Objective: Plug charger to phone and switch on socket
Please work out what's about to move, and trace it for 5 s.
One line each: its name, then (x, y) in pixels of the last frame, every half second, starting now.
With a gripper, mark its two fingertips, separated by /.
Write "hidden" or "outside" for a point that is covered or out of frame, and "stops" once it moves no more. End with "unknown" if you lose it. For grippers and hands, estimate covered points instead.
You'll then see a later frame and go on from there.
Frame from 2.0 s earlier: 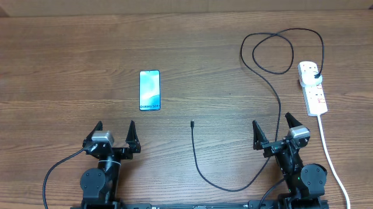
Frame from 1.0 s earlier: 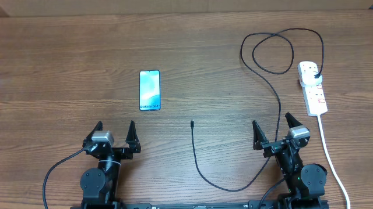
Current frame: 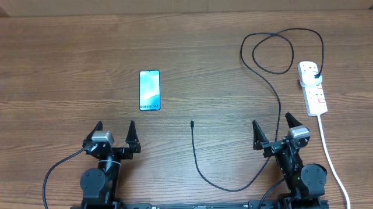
robot's left gripper: (103, 122)/(132, 122) (97, 119)/(129, 120) (69, 92)/(111, 91) (101, 72)/(134, 65) (132, 72)/(161, 69) (144, 82)/(170, 80) (139, 88)/(165, 86) (140, 91)/(164, 89) (139, 93)/(164, 92) (139, 95)/(163, 94) (142, 92)/(160, 91)

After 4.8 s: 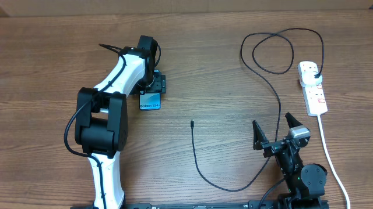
blue-screen smartphone: (150, 90) (152, 90) (162, 85) (179, 75) (204, 78) (211, 81) (214, 84) (212, 78) (207, 65) (212, 47) (214, 44)
robot's left gripper: (141, 93)/(161, 92) (142, 92)/(161, 90) (155, 88)/(173, 84) (174, 75)/(187, 69) (198, 83)/(212, 78) (204, 86)/(219, 82) (209, 90)/(224, 87) (207, 87)/(224, 84) (218, 54)/(220, 56) (222, 45)/(220, 50) (222, 41)/(222, 41)
robot's right gripper: (256, 121)/(286, 114) (256, 121)/(286, 114) (255, 122)/(285, 114) (257, 123)/(282, 117) (243, 108)/(257, 110) (211, 110)/(229, 110) (203, 100)/(213, 100) (213, 98)/(213, 98) (207, 82)/(207, 82) (212, 65)/(212, 65) (209, 65)/(211, 65)

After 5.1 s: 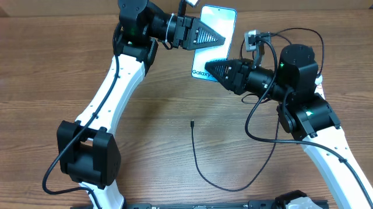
blue-screen smartphone: (214, 44) (207, 50) (179, 78) (163, 81) (161, 80) (165, 80) (168, 80) (171, 80) (183, 71) (187, 53) (200, 47)
black charger cable plug: (192, 124) (192, 124) (192, 124) hidden hidden hidden hidden hidden hidden (219, 100) (215, 98)
robot's left gripper: (223, 41)/(223, 41) (214, 47)/(215, 46) (180, 75)/(181, 74) (165, 76)/(165, 76) (163, 75)/(163, 75) (174, 75)/(174, 75) (174, 75)/(175, 75) (174, 75)/(175, 75) (185, 67)/(185, 67) (193, 47)/(194, 47) (213, 38)/(213, 38)
robot's right gripper: (208, 66)/(213, 65) (208, 97)/(221, 97) (193, 142)/(215, 136) (201, 148)/(217, 143) (224, 125)/(246, 125) (232, 116)/(241, 118) (230, 112)/(237, 114) (234, 112)/(234, 112) (235, 111)/(235, 111) (222, 104)/(222, 104) (213, 104)/(213, 104)

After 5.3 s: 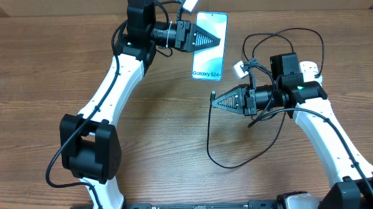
blue-screen smartphone: (210, 46) (211, 49) (215, 52) (198, 49) (167, 41) (149, 46) (147, 47) (147, 47) (146, 47) (136, 45) (136, 43)
black charger cable plug: (213, 96) (213, 94) (213, 93) (203, 94) (186, 96) hidden hidden hidden hidden hidden (186, 86)
robot's left gripper: (218, 42)/(218, 42) (218, 45)/(218, 44) (220, 48)/(221, 48) (224, 53)/(224, 53) (174, 35)/(175, 35) (153, 41)/(153, 40) (153, 41)/(153, 40) (153, 41)/(153, 40) (151, 40)/(151, 40) (141, 40)/(141, 40) (137, 35)/(137, 35)
robot's right gripper: (213, 104)/(213, 104) (213, 101)/(213, 101) (213, 101)/(213, 101) (213, 100)/(213, 100) (204, 115)/(212, 114) (183, 106)/(194, 103) (184, 99)/(191, 97) (186, 96)/(190, 96) (186, 98)/(191, 98) (191, 101)/(191, 101) (186, 90)/(186, 90)

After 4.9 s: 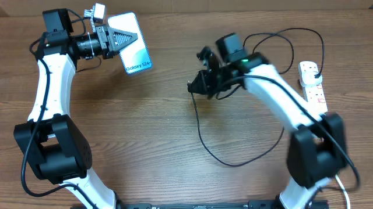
blue-screen smartphone: (130, 43) (160, 44) (164, 31) (167, 31) (170, 31) (168, 30) (167, 29) stops
black charger cable plug: (189, 86) (173, 87) (173, 72) (176, 65) (176, 65) (176, 64) (175, 63) (175, 62) stops
robot's left gripper: (136, 36)/(136, 36) (167, 37)/(167, 37) (170, 23)/(170, 23) (176, 26)/(176, 25) (169, 20)/(169, 20) (173, 23)/(173, 22) (173, 23)/(173, 23) (173, 23)/(173, 23) (174, 21)/(174, 21) stops
robot's right gripper: (190, 90)/(190, 90) (175, 92)/(175, 92) (176, 74)/(176, 74) (178, 71)/(178, 71) (178, 71)/(178, 71) (178, 70)/(178, 70) (178, 69)/(178, 69) (177, 67)/(177, 67) (177, 63)/(177, 63) (177, 62)/(177, 62) (177, 60)/(177, 60)

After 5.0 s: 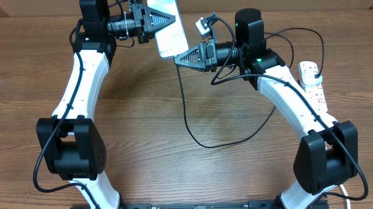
blue-screen smartphone: (167, 27) (182, 42) (184, 41) (185, 42) (194, 56) (192, 76) (186, 88) stops
black charger cable plug: (176, 60) (182, 78) (184, 77) (185, 78) (191, 87) (190, 104) (186, 114) stops
robot's left gripper: (176, 21)/(176, 21) (190, 36)/(190, 36) (191, 35)/(191, 35) (190, 37)/(190, 29) (149, 21)/(151, 9) (146, 21)/(148, 8) stops
robot's right gripper: (177, 60)/(177, 60) (181, 56)/(185, 60) (183, 62)/(183, 63) (183, 60)/(183, 60) (196, 77)/(196, 77) (189, 97)/(189, 97) (186, 104)/(186, 104) (186, 103)/(188, 103) (190, 103)/(196, 104) (193, 101)/(203, 102) (216, 72)/(240, 70)

